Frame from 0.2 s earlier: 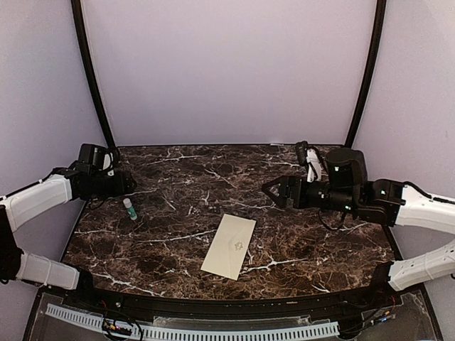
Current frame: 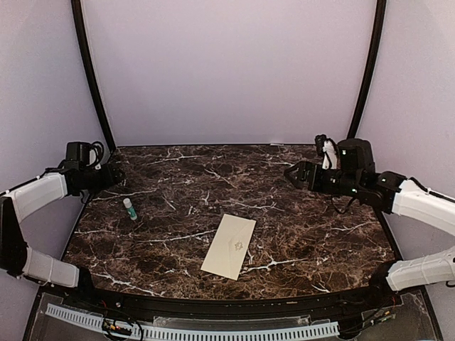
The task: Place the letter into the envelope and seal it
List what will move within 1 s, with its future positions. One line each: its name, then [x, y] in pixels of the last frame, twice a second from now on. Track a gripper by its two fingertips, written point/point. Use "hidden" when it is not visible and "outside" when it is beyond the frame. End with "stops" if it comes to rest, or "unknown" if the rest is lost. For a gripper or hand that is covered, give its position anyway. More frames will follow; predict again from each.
robot's left gripper: [107, 182]/[124, 174] [84, 192]/[100, 182] [89, 192]/[106, 185]
robot's right gripper: [286, 172]/[308, 177] [341, 171]/[362, 179] [348, 180]/[371, 185]

